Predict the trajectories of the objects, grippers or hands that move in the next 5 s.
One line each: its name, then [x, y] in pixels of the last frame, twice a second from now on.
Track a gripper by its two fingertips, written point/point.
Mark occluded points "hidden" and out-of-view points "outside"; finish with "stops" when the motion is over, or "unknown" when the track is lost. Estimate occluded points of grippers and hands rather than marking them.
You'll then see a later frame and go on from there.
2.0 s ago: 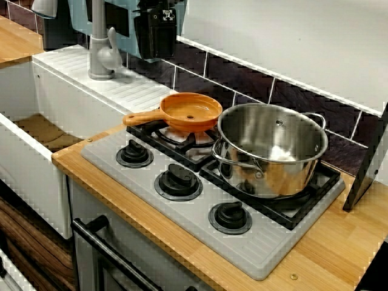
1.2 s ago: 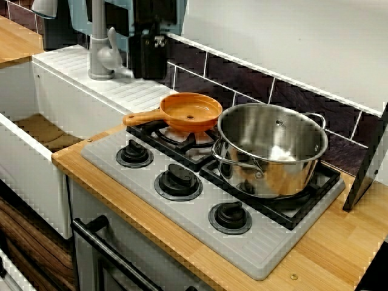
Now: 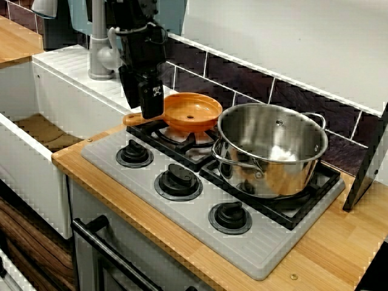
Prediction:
orange toy frying pan: [183, 113] [183, 113] [183, 113] [183, 113] [183, 113] [183, 114] [186, 106] [196, 82] [218, 66] [247, 60] [262, 51]
black robot gripper: [135, 106]/[153, 116] [126, 109]/[143, 119] [121, 112]/[138, 123] [124, 116]/[142, 129] [127, 119]/[145, 133] [132, 121]/[145, 134] [135, 115]/[145, 124] [139, 92]/[150, 98] [161, 81]/[171, 87] [189, 80]/[198, 86] [202, 77]/[210, 82]

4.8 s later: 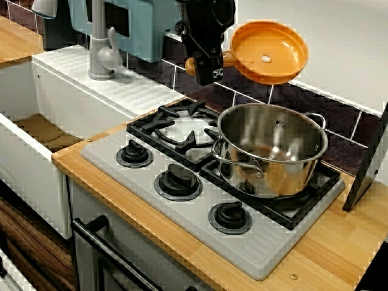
orange toy frying pan: [261, 53] [264, 48] [267, 43] [266, 42] [263, 43] [260, 43] [257, 38] [255, 32] [252, 36] [248, 43] [232, 39]
black robot gripper: [202, 77]/[210, 82] [202, 77]/[211, 81] [202, 78]/[212, 80] [201, 72]/[210, 75] [198, 63]/[206, 66] [194, 54]/[202, 57] [189, 44]/[196, 47] [185, 34]/[191, 37] [181, 36]/[186, 39] [178, 40]/[182, 44] [165, 40]/[169, 44]

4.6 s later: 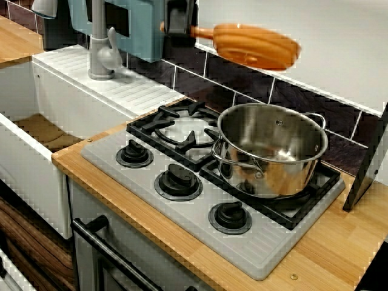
orange toy frying pan: [247, 44] [228, 38] [209, 32] [191, 25] [173, 17] [167, 27] [182, 57] [192, 82] [194, 96] [188, 109] [185, 118]
black robot gripper: [178, 41]/[181, 45] [162, 40]/[166, 44] [146, 39]/[152, 43] [130, 38]/[137, 41] [116, 39]/[124, 41] [112, 49]/[120, 51] [126, 70]/[134, 74] [138, 89]/[146, 94] [141, 100]/[149, 107] [135, 110]/[143, 117] [126, 102]/[138, 107]

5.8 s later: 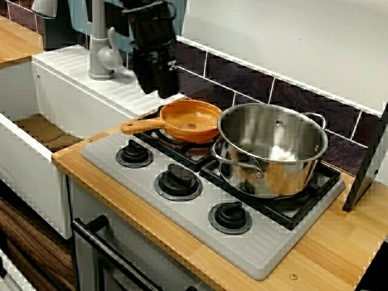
orange toy frying pan: [184, 122] [184, 122] [184, 122] [182, 123] [180, 125] [181, 129] stops
black robot gripper: [150, 92]/[169, 96] [157, 89]/[177, 92] [155, 105]/[174, 109] [157, 112]/[170, 115] [158, 115]/[165, 116] [153, 114]/[162, 114] [149, 104]/[162, 105] [153, 98]/[169, 103] [161, 101]/[177, 108] [162, 109]/[179, 118] [163, 116]/[179, 124]

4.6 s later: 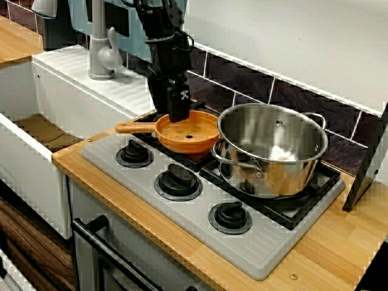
orange toy frying pan: [181, 131] [181, 131] [178, 129] [170, 125] [166, 95] [168, 75] [178, 66] [194, 58] [203, 64] [206, 69] [204, 62]
black robot gripper: [162, 112]/[179, 120] [164, 117]/[179, 125] [164, 120]/[173, 124] [157, 116]/[165, 119] [154, 89]/[161, 91] [156, 71]/[164, 72] [166, 61]/[173, 61] [180, 50]/[187, 50] [187, 55]/[195, 55] [189, 59]/[197, 59] [186, 54]/[193, 54]

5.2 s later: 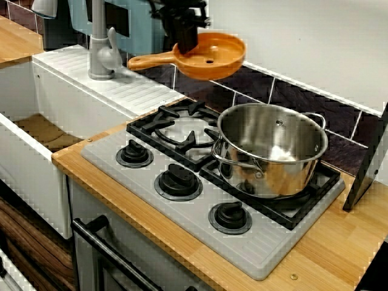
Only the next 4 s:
orange toy frying pan: [201, 57] [184, 72] [180, 88] [177, 102] [176, 112] [176, 116] stops
black robot gripper: [182, 51]/[190, 50] [166, 66]/[173, 66] [162, 82]/[170, 82] [158, 92]/[167, 92] [148, 90]/[167, 93] [148, 88]/[169, 93] [164, 90]/[179, 97] [172, 98]/[182, 109] [173, 112]/[178, 126]

